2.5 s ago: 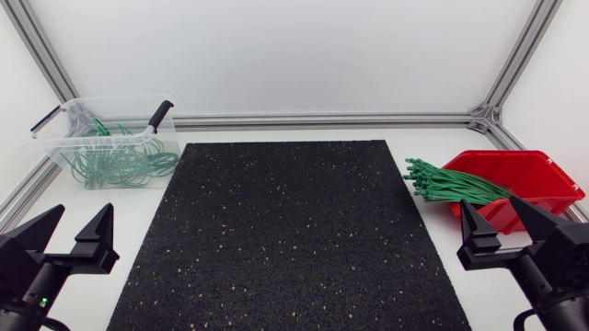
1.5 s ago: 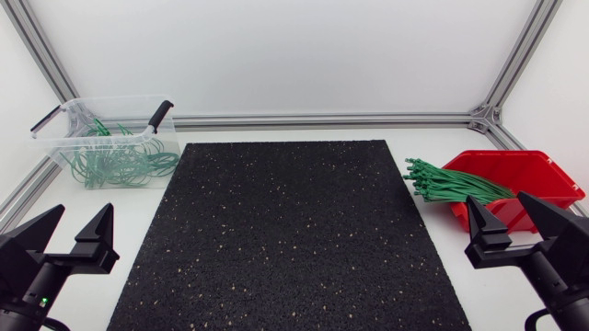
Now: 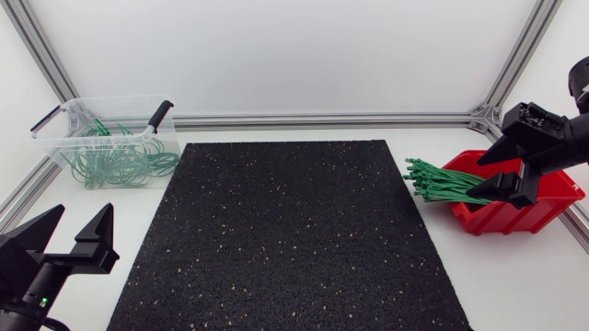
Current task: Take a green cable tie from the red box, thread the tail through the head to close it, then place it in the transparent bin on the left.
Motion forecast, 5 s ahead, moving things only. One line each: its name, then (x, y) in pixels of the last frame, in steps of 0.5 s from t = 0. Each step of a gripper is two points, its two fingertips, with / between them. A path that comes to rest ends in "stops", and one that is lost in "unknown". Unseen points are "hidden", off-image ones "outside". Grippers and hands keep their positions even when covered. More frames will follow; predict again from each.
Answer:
green cable tie: (471, 196) (473, 199) (475, 202) (477, 205) (478, 207) (478, 207) (478, 207) (478, 207) (478, 207) (478, 209) hidden
robot's right gripper: (463, 197)/(475, 164) (447, 234)/(444, 198) (443, 230)/(440, 196) (449, 243)/(445, 208) (458, 251)/(452, 213) (449, 251)/(443, 214) (450, 233)/(447, 202) (449, 226)/(447, 210) (451, 219)/(450, 210) (452, 213)/(451, 210) (459, 203)/(459, 203)

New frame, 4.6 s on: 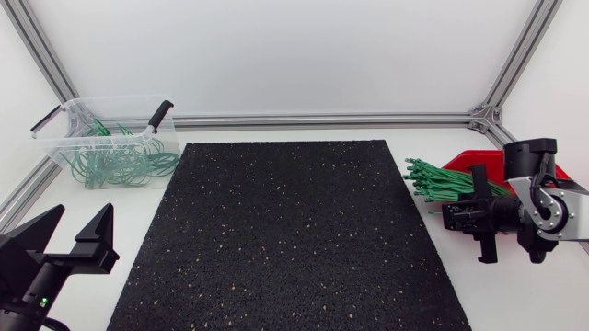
green cable tie: (478, 210) hidden (489, 183) (429, 225) (362, 265) (336, 253) (330, 243) (323, 238) (315, 233) stops
robot's left gripper: (66, 207)/(117, 206) (66, 207)/(117, 206) (65, 207)/(117, 206) (65, 206)/(117, 206) (82, 206)/(128, 205) (117, 175)/(150, 175) (202, 162)/(216, 165) (258, 148)/(266, 146) (286, 147)/(298, 138) (300, 146)/(310, 136) (303, 144)/(307, 140)
robot's right gripper: (452, 214)/(451, 213) (460, 201)/(460, 201) (452, 158)/(452, 158) (394, 193)/(394, 193) (317, 239)/(317, 239) (301, 212)/(301, 212) (300, 192)/(300, 192) (289, 173)/(289, 173) (289, 164)/(289, 164) stops

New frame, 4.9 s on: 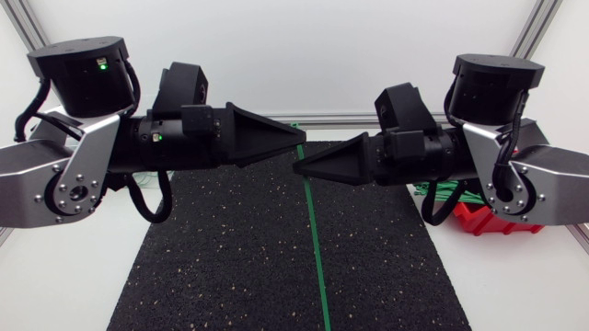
green cable tie: (314, 234) (313, 234) (312, 234) (297, 232) (275, 226) (255, 221) (254, 223) stops
robot's left gripper: (303, 145)/(308, 139) (305, 143)/(306, 142) (305, 144)/(306, 143) (304, 143)/(304, 143) (271, 123)/(271, 123) (253, 120)/(253, 119) (260, 117)/(260, 117) (260, 122)/(260, 122) (259, 126)/(259, 126) (257, 134)/(257, 134) (258, 135)/(258, 134)
robot's right gripper: (290, 168)/(290, 168) (291, 168)/(291, 168) (288, 169)/(288, 169) (283, 170)/(283, 170) (291, 199)/(298, 194) (324, 242)/(333, 208) (340, 240)/(339, 195) (325, 241)/(320, 189) (311, 246)/(298, 200) (288, 262)/(272, 217) (267, 286)/(247, 246)

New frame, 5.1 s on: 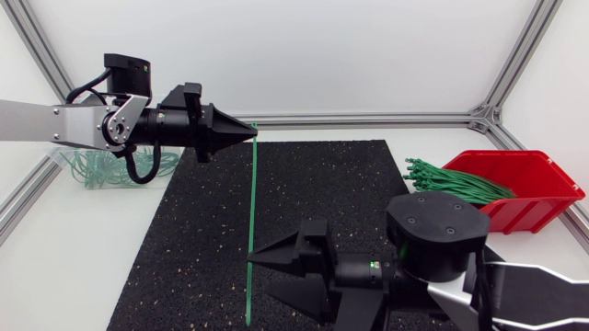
green cable tie: (251, 225) (256, 232) (259, 230) (264, 214) (270, 197) (273, 200) (276, 203) (292, 221) (312, 242) (322, 240) (315, 234)
robot's left gripper: (259, 135)/(259, 135) (265, 141)/(265, 140) (268, 142)/(268, 142) (264, 137)/(264, 137) (265, 137)/(265, 137) (269, 148)/(269, 148) (269, 157)/(269, 157) (272, 154)/(272, 154) (296, 174)/(296, 174) (297, 172)/(297, 173) (298, 168)/(298, 168)
robot's right gripper: (264, 292)/(244, 257) (252, 294)/(246, 286) (248, 293)/(247, 291) (256, 272)/(256, 272) (268, 257)/(268, 257) (271, 242)/(271, 242) (267, 205)/(267, 205) (271, 162)/(271, 162) (291, 207)/(291, 207) (315, 198)/(315, 198) (286, 208)/(286, 208)

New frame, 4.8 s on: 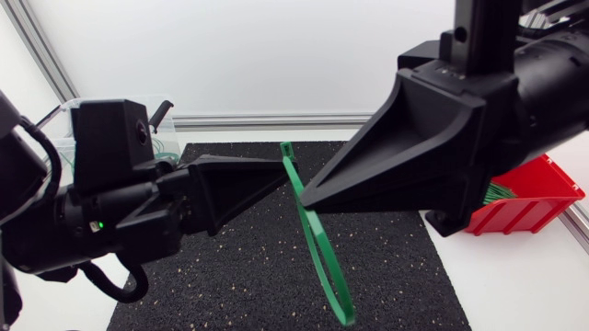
green cable tie: (318, 234) (311, 233) (312, 236) (313, 238) (311, 239) (309, 239) (308, 240) (308, 240) (308, 240) (306, 241) (313, 246)
robot's left gripper: (298, 170)/(299, 170) (298, 169)/(298, 169) (294, 170)/(294, 170) (293, 176)/(293, 176) (294, 179)/(294, 179) (294, 182)/(294, 182) (293, 182)/(293, 182) (293, 182)/(294, 182) (301, 195)/(301, 195) (295, 188)/(295, 188) (301, 193)/(301, 194)
robot's right gripper: (294, 206)/(294, 206) (283, 207)/(283, 207) (286, 204)/(286, 204) (288, 202)/(288, 202) (284, 202)/(284, 202) (285, 193)/(285, 193) (285, 193)/(285, 193) (281, 197)/(281, 197) (278, 184)/(278, 184) (283, 192)/(283, 192) (286, 188)/(286, 188)

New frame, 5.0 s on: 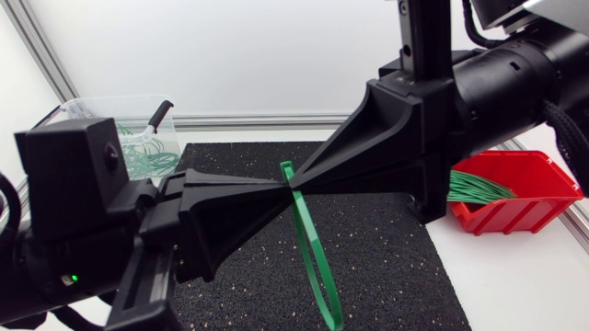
green cable tie: (313, 246) (312, 250) (315, 246) (318, 242) (315, 243) (308, 245) (304, 245) (300, 244) (287, 232) (268, 213) (249, 193)
robot's left gripper: (301, 193)/(301, 194) (304, 201)/(304, 201) (304, 200)/(305, 201) (303, 199)/(303, 199) (295, 195)/(295, 195) (289, 206)/(289, 206) (289, 208)/(289, 208) (289, 209)/(289, 210) (290, 213)/(290, 214) (304, 241)/(304, 241) (272, 202)/(272, 203)
robot's right gripper: (286, 188)/(286, 188) (281, 185)/(281, 185) (282, 183)/(282, 183) (281, 177)/(287, 189) (283, 169)/(293, 188) (301, 144)/(309, 164) (275, 171)/(283, 187) (263, 183)/(271, 197) (269, 190)/(270, 191) (272, 195)/(272, 195) (282, 175)/(299, 196)

